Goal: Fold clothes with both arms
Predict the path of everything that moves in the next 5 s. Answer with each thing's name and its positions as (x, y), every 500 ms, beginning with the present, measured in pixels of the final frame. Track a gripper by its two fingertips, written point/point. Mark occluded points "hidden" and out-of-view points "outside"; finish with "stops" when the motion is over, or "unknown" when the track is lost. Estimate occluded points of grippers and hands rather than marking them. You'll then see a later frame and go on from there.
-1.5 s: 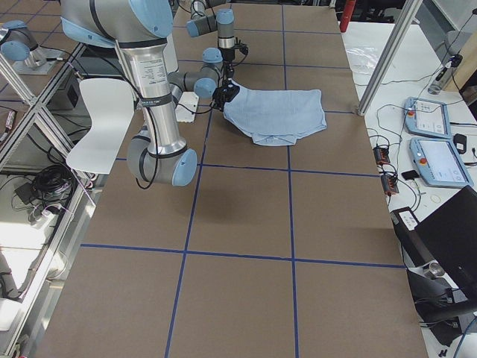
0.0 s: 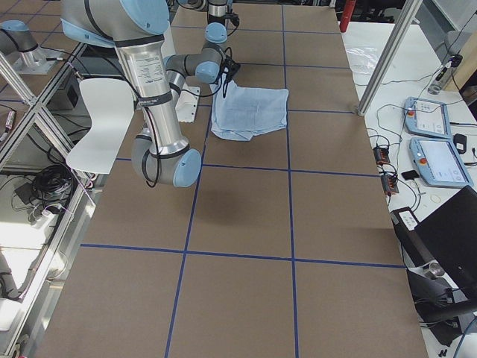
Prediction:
light blue shirt: (247, 110) (252, 111) (257, 111) stops
robot's left gripper: (216, 57)/(216, 57) (245, 66)/(245, 66) (261, 74)/(261, 74) (270, 77)/(270, 77) (277, 79)/(277, 79) (277, 80)/(278, 80) (277, 74)/(284, 78) (282, 62)/(289, 67) (291, 32)/(293, 40) outside/(289, 6) outside
robot's right gripper: (216, 83)/(216, 83) (247, 93)/(247, 93) (268, 102)/(268, 102) (276, 104)/(276, 105) (279, 108)/(278, 108) (280, 109)/(279, 110) (288, 106)/(281, 115) (299, 107)/(292, 121) (311, 133)/(312, 149) (311, 162)/(317, 181) (290, 188)/(300, 210)

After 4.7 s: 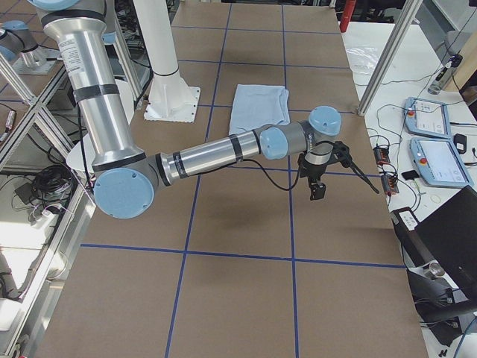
robot's right gripper: (302, 177)/(312, 198) (283, 191)/(293, 214) (274, 201)/(282, 224) (269, 199)/(275, 224) (266, 202)/(268, 227) (259, 213)/(260, 239) (255, 227)/(254, 253) stops

